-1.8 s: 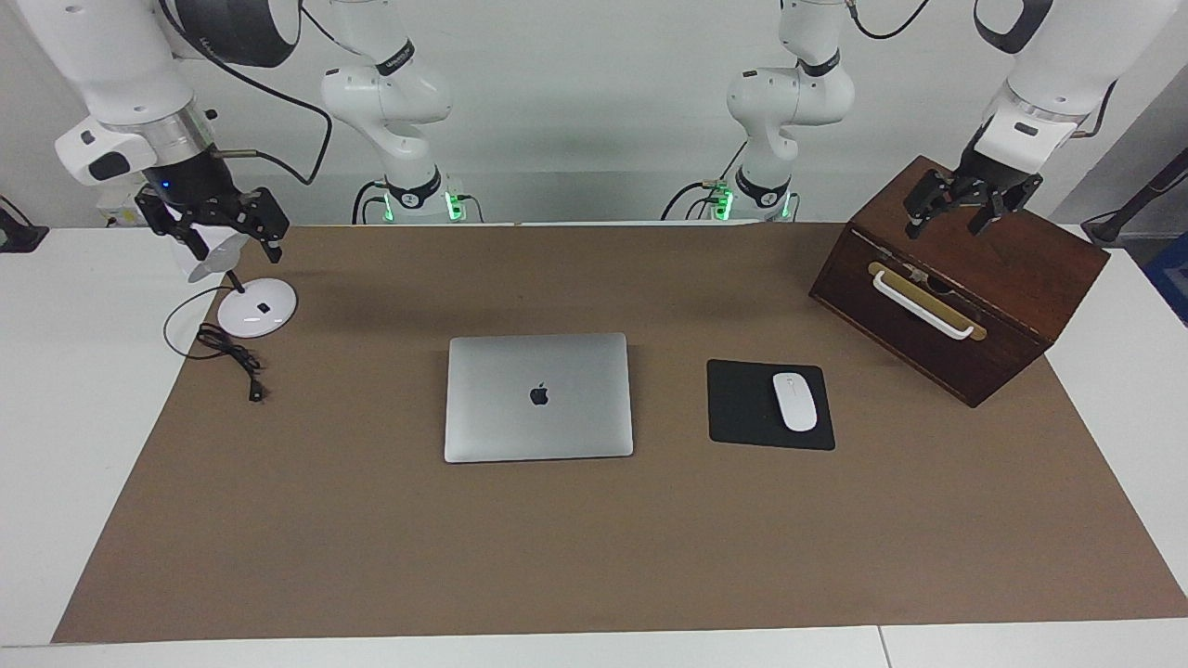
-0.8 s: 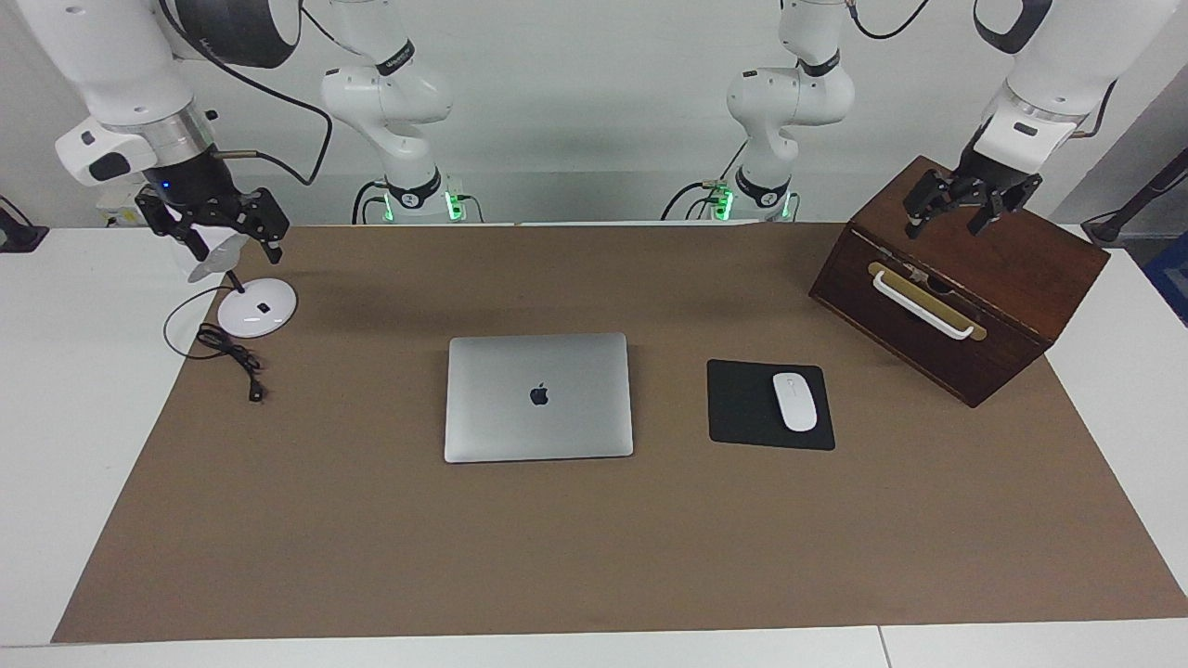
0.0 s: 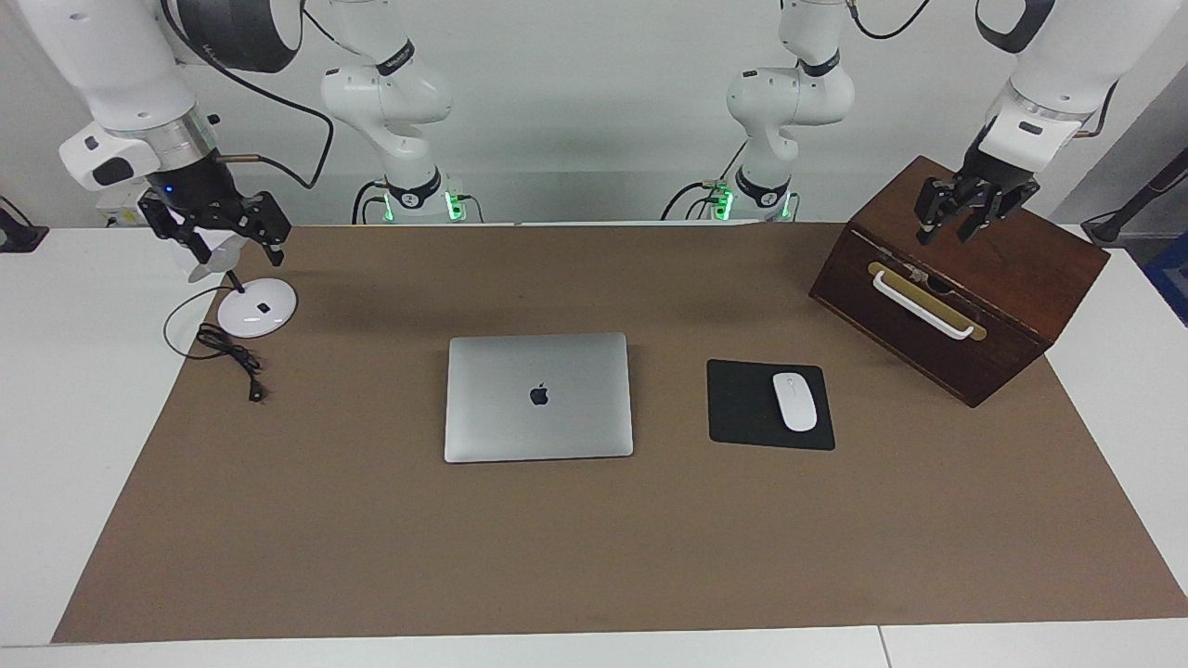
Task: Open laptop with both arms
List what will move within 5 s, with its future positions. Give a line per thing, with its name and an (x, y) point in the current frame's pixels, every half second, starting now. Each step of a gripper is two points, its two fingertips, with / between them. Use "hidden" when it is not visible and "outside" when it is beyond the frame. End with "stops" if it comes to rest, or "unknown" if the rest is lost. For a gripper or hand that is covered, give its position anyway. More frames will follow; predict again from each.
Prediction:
robot's left gripper: (924, 239)/(964, 236) (952, 247)/(953, 247) (976, 268)/(976, 268) (930, 302)/(930, 302) (835, 297)/(835, 297) (774, 304)/(774, 304) (705, 321)/(705, 321) (670, 321)/(671, 321) (648, 315)/(649, 315) (616, 315)/(616, 315) (605, 323)/(605, 324)
robot's right gripper: (208, 259)/(276, 262) (214, 262)/(281, 264) (272, 279)/(329, 280) (363, 278)/(412, 279) (456, 285)/(497, 283) (515, 276)/(541, 278) (523, 276)/(538, 285) (527, 299)/(539, 310) (526, 318)/(537, 327) stops

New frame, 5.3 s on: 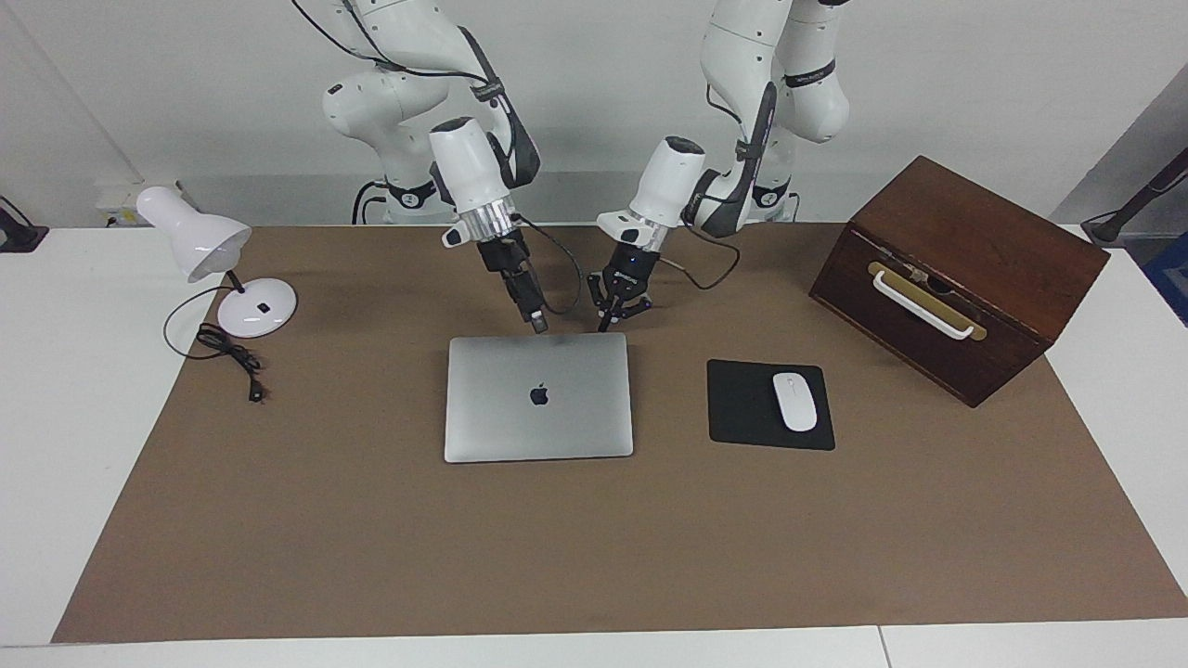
robot's left gripper: (601, 331)/(602, 331) (605, 346)/(606, 346) (603, 347)/(604, 347) (604, 347)/(604, 348) (605, 349)/(606, 349) (607, 350)/(607, 350) (610, 353)/(610, 353) (617, 362)/(618, 363) stops
robot's right gripper: (531, 322)/(543, 331) (532, 330)/(544, 339) (535, 333)/(546, 343) (536, 335)/(547, 344) (537, 335)/(548, 345) (541, 339)/(553, 350) (543, 343)/(555, 355) (546, 343)/(559, 356) (546, 344)/(559, 357) (548, 359)/(560, 375) (551, 362)/(565, 382)

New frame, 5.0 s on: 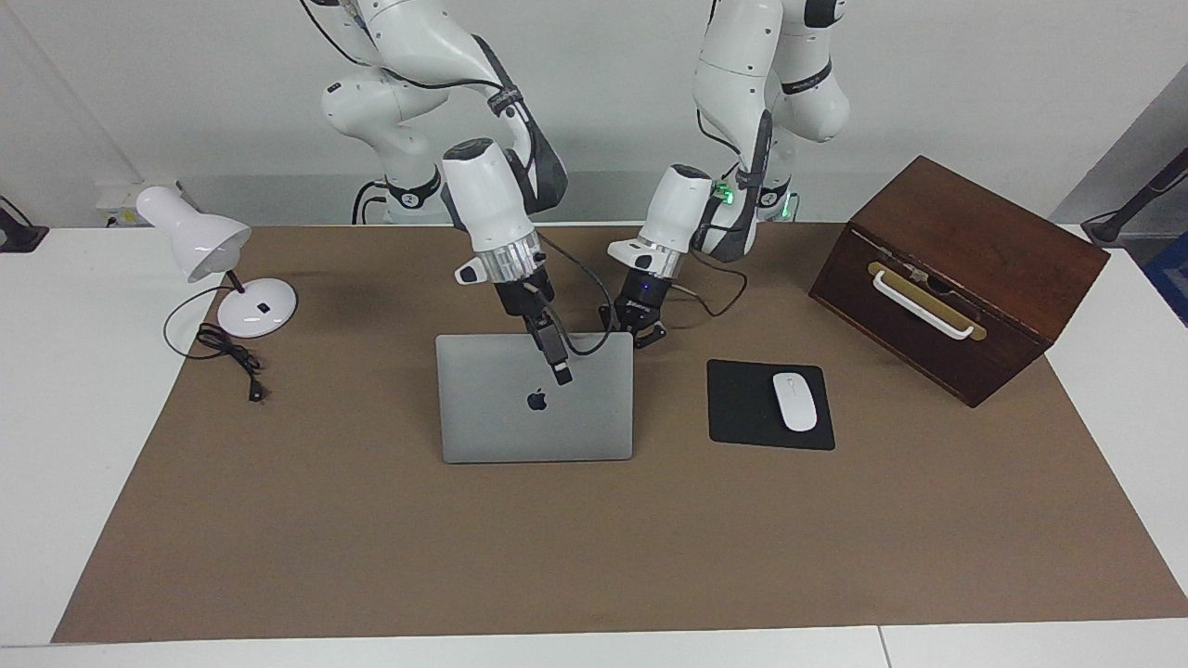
robot's right gripper: (551, 362)/(565, 382) (555, 366)/(573, 390) (550, 374)/(571, 400) (538, 383)/(562, 411) (528, 391)/(554, 420) (522, 401)/(549, 430) (517, 404)/(547, 434) (511, 402)/(544, 431) (509, 396)/(543, 426) (503, 387)/(543, 414) (478, 367)/(522, 392)

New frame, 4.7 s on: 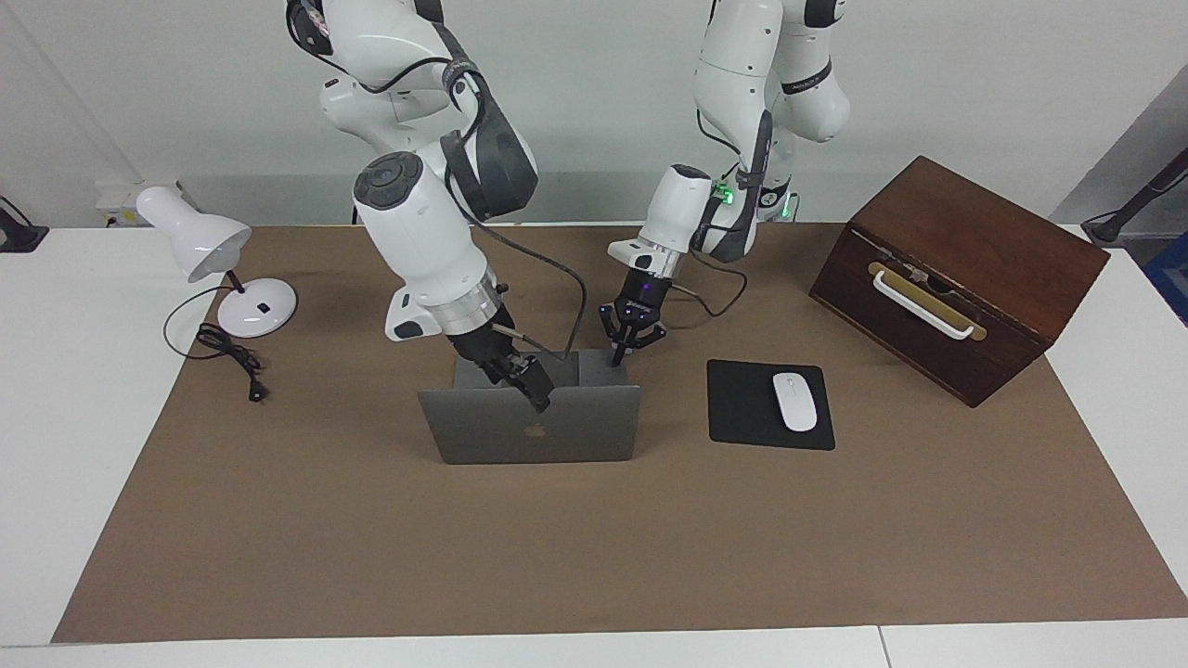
robot's left gripper: (615, 364)/(616, 364) (615, 364)/(616, 364) (616, 368)/(616, 368) (632, 368)/(633, 368) (659, 351)/(660, 351) (714, 327)/(715, 327) (796, 291)/(796, 291) (887, 259)/(887, 259) (955, 239)/(958, 240) (956, 237)/(1007, 240) (952, 259)/(1008, 259)
robot's right gripper: (499, 381)/(541, 407) (475, 360)/(521, 383) (428, 332)/(481, 347) (325, 316)/(393, 314) (203, 313)/(281, 303) (154, 305)/(231, 299) (159, 299)/(236, 294) (174, 292)/(247, 289) (205, 262)/(272, 259) stops

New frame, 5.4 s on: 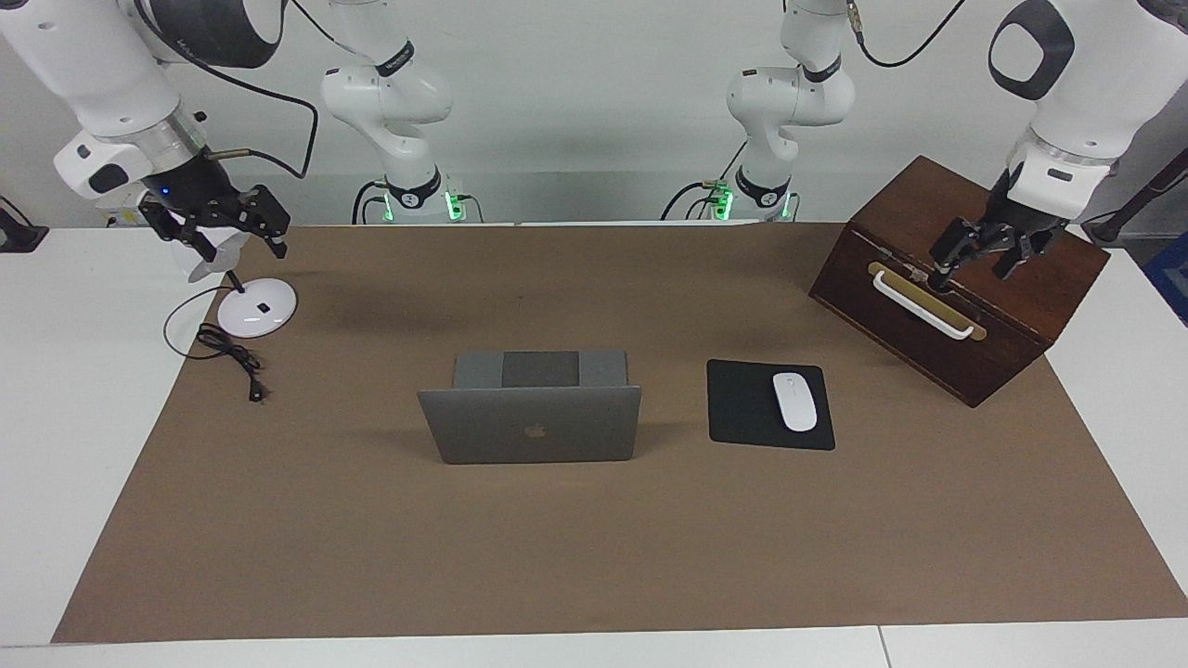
robot's left gripper: (942, 281)/(998, 273) (947, 282)/(1003, 273) (943, 282)/(999, 274) (924, 283)/(983, 277) (931, 283)/(990, 276) (931, 283)/(988, 277) (928, 283)/(986, 277) (919, 282)/(978, 277) (913, 277)/(972, 272) stops

